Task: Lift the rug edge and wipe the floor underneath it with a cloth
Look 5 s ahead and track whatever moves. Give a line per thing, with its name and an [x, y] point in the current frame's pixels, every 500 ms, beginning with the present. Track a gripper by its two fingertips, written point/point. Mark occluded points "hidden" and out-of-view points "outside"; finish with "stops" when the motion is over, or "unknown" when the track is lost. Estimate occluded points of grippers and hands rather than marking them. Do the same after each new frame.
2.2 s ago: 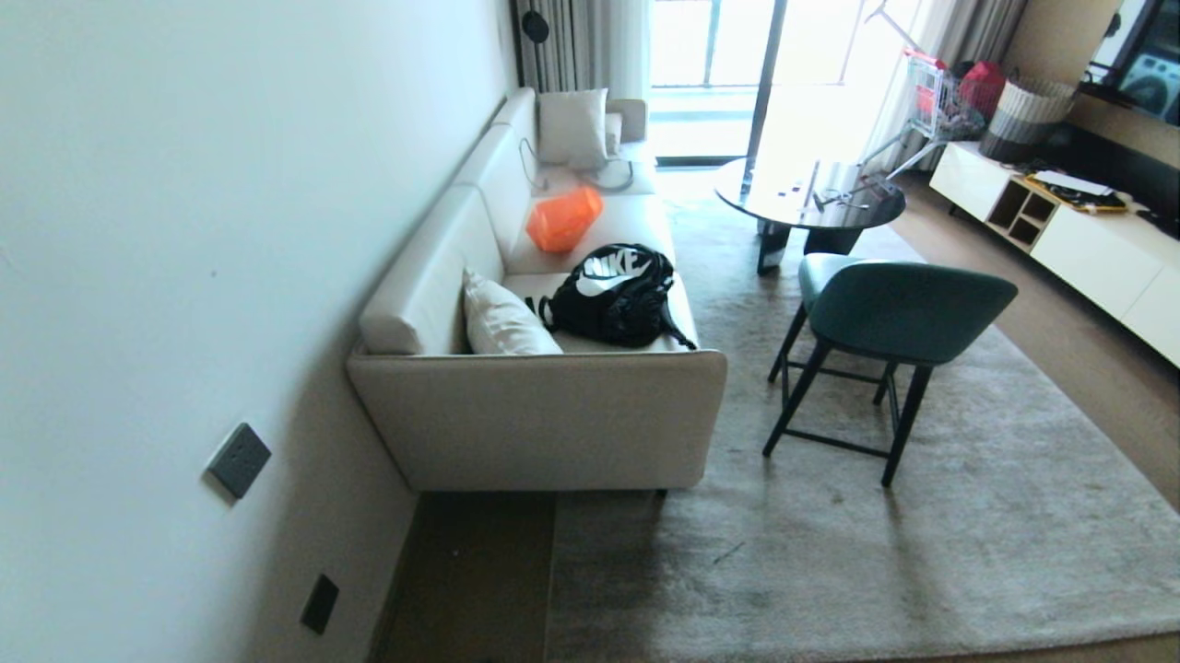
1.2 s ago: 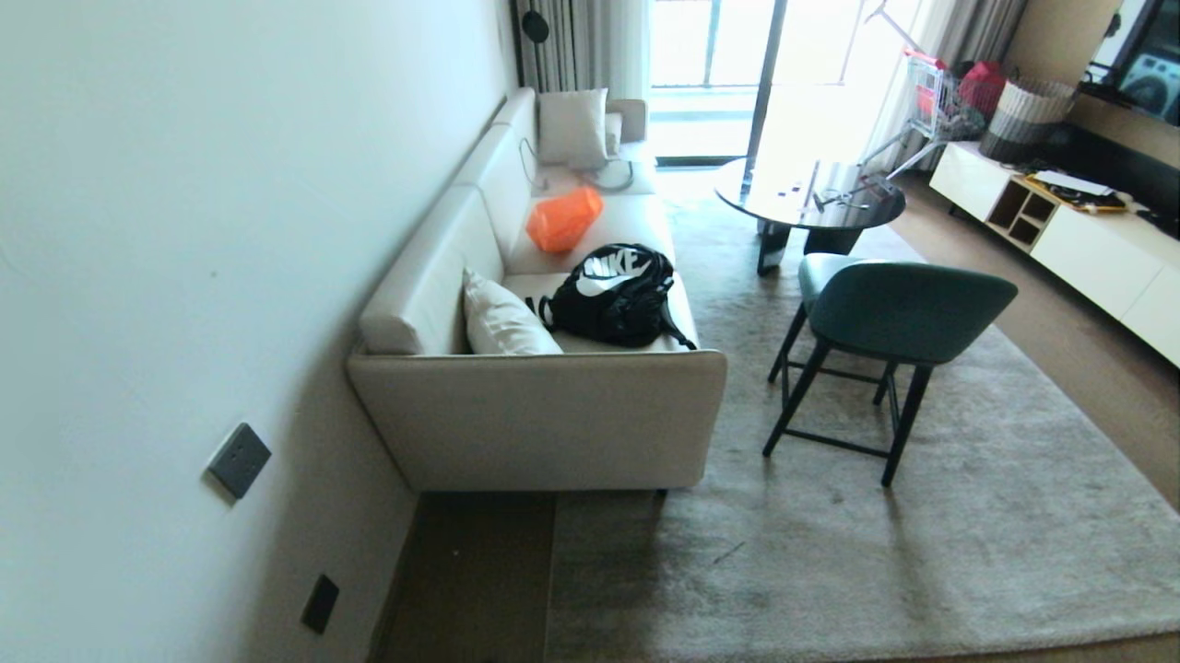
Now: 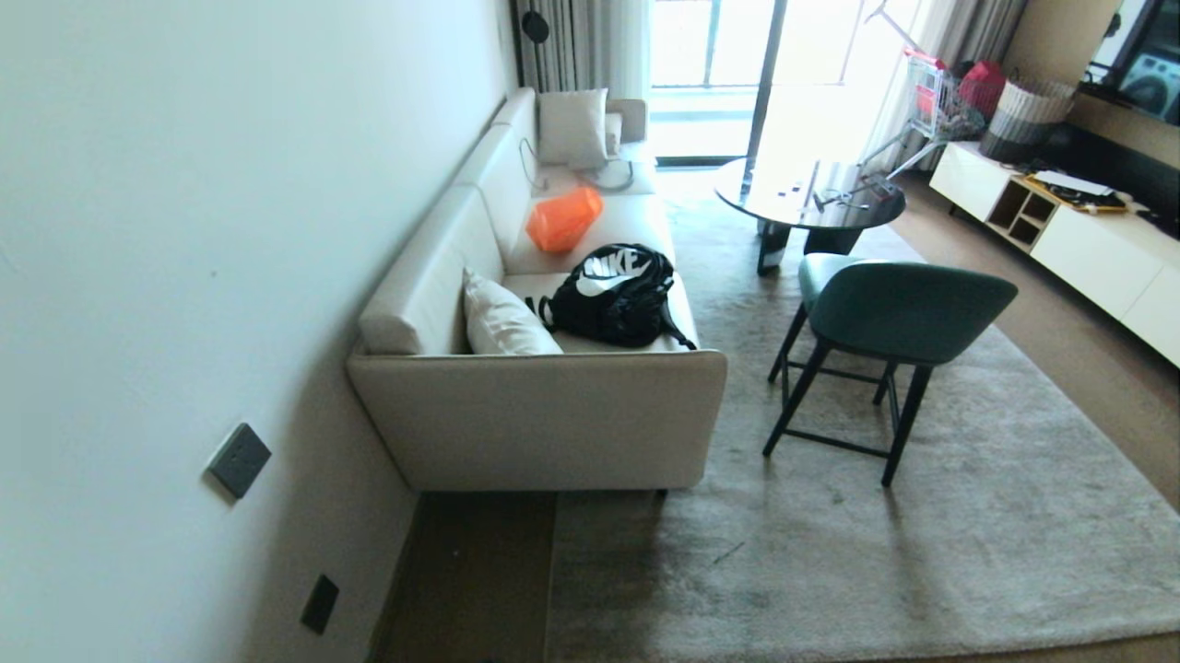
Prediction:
dark green and grey cloth: hidden hidden [470, 659] [462, 657] [453, 655] [447, 651] [440, 646] stops

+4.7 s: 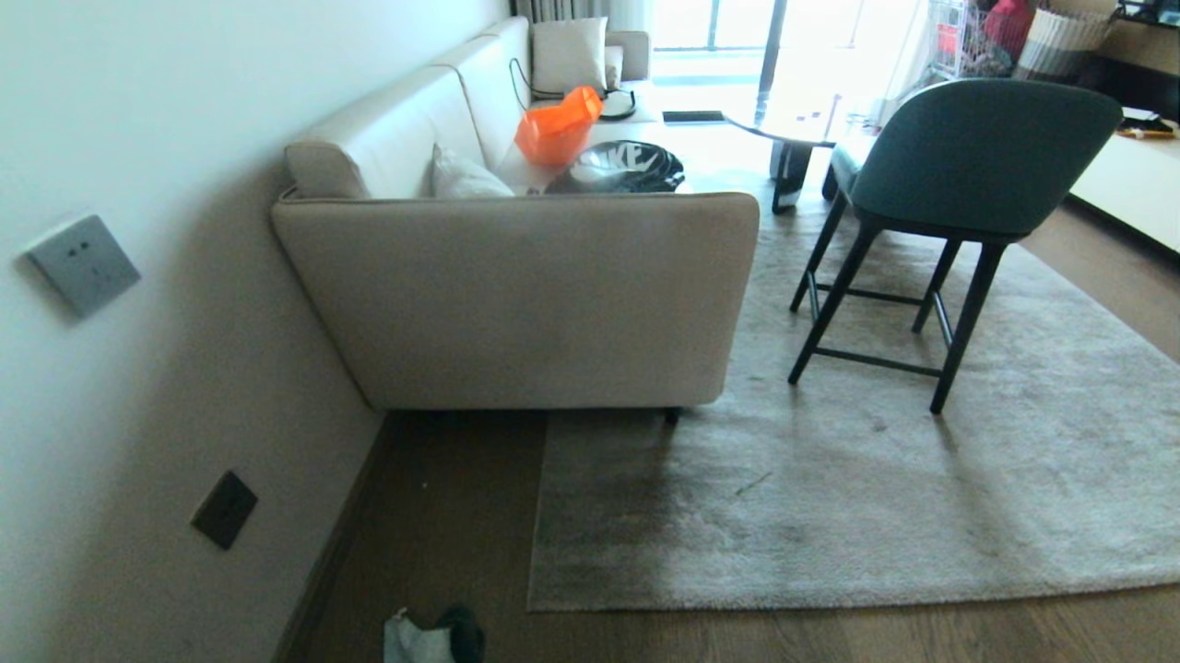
dark green and grey cloth: [433, 641] [433, 641] [433, 641] [433, 639] [433, 628] [431, 606] [427, 580] [425, 554] [419, 531] [413, 509] [404, 489]

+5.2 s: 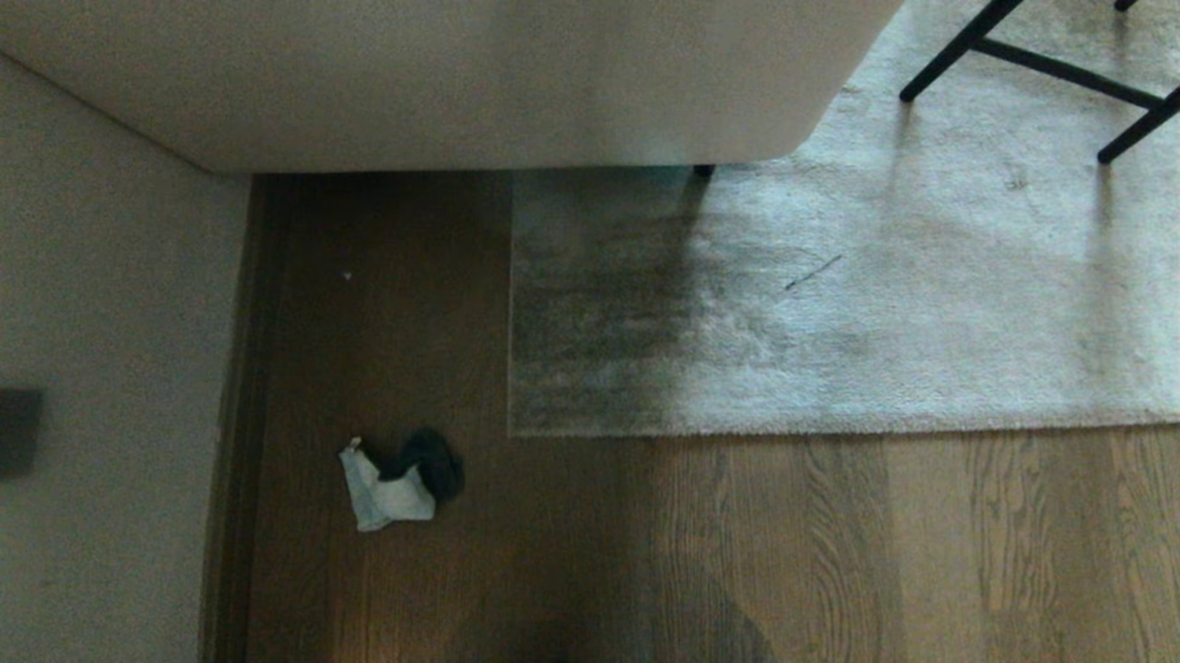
dark green and grey cloth: [400, 481] [388, 462] [375, 444] [356, 428] [339, 414] stops
robot's left gripper: outside outside outside outside outside outside outside outside outside [81, 533]/[85, 534] [138, 444]/[153, 444]

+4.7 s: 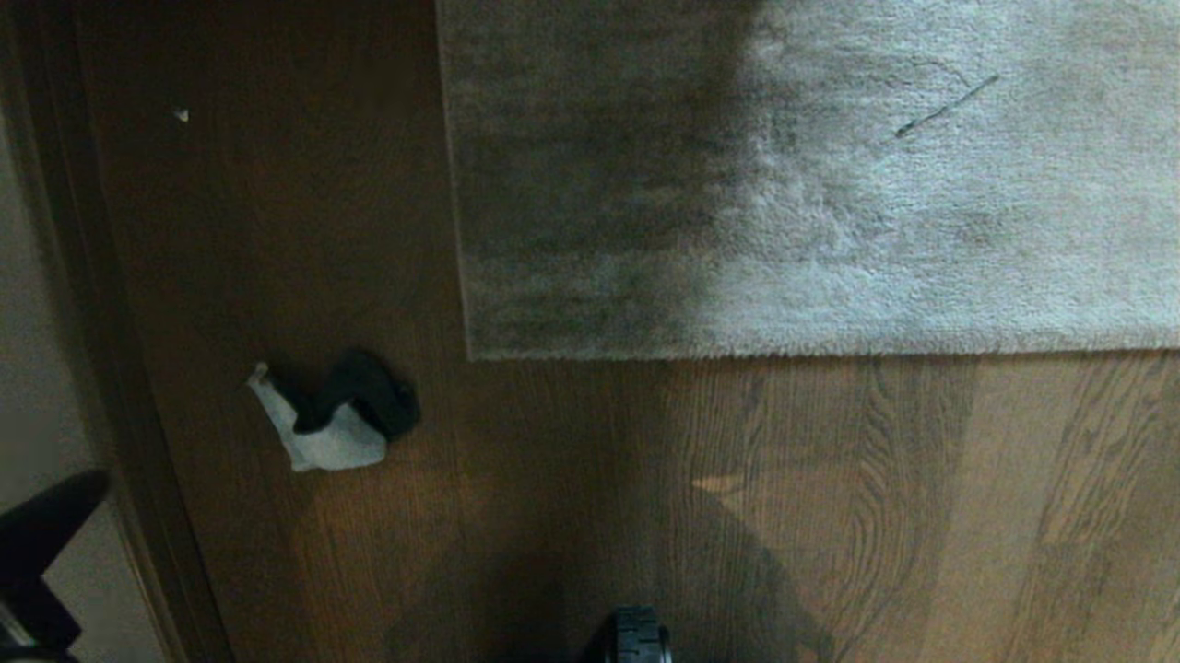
robot's left gripper: [116, 470]/[120, 470] [136, 456]/[192, 457] [140, 461]/[238, 463] [174, 416]/[279, 417] [213, 387]/[312, 387] [244, 396]/[338, 396] [270, 432]/[357, 433] [280, 436]/[365, 437] [287, 416]/[370, 416] [293, 416]/[374, 416] [297, 420]/[377, 421]

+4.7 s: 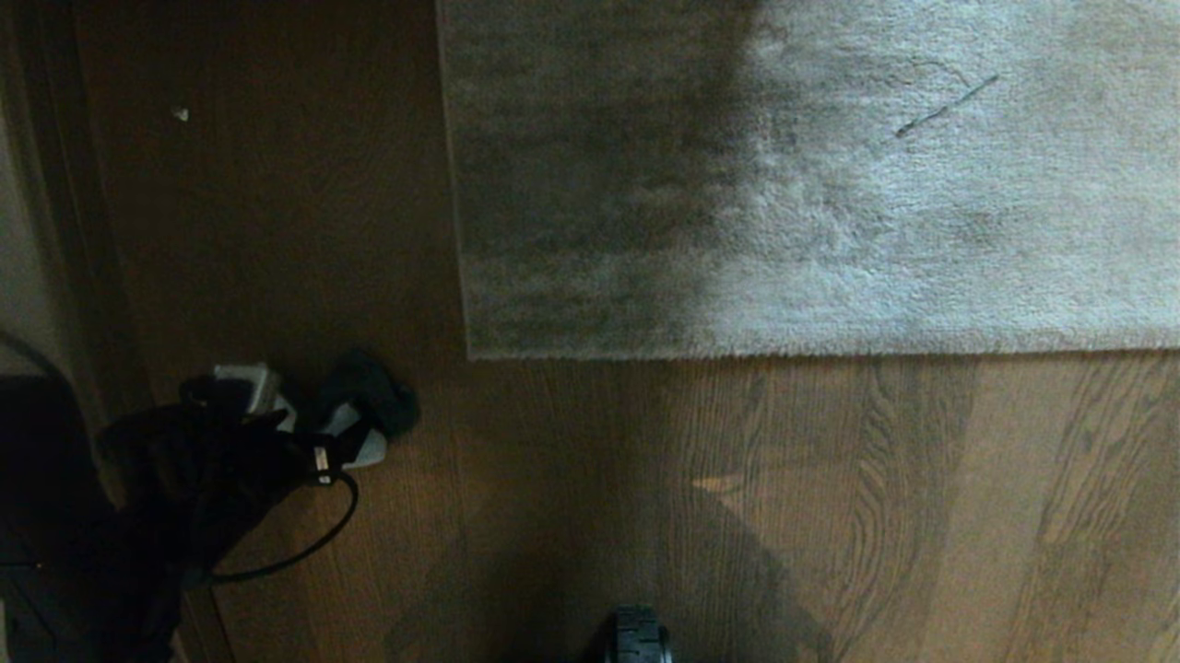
dark green and grey cloth: [336, 411] [339, 410] [342, 409] [344, 408] [337, 398] [296, 381] [252, 413] [207, 450] [162, 486] [166, 552] [170, 602]
robot's left gripper: [293, 416]/[374, 416] [302, 423]/[373, 423] [336, 426]/[347, 426] [339, 427]/[344, 427] [316, 423]/[321, 423] [273, 409]/[279, 409] [216, 392]/[223, 392] [158, 420]/[167, 420] [118, 522]/[127, 523] [112, 607]/[121, 608] outside

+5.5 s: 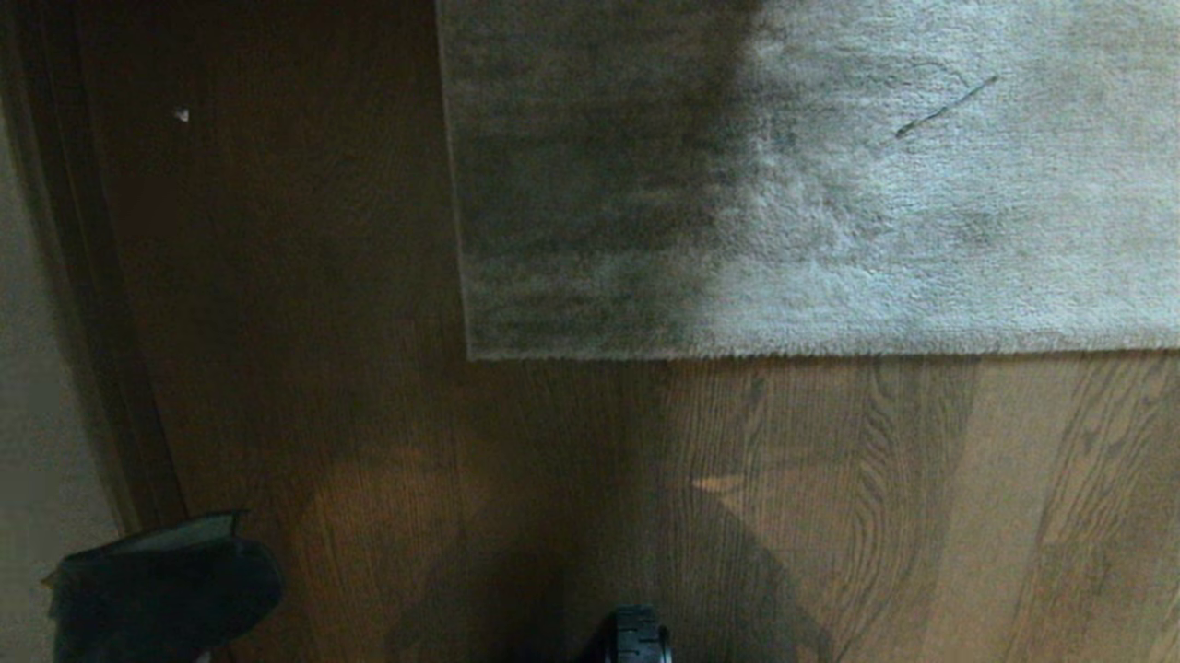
dark green and grey cloth: [159, 617] [133, 613] stops
robot's right gripper: outside outside outside outside outside outside outside outside outside [1033, 638]/[1034, 635] [897, 573]/[897, 571]

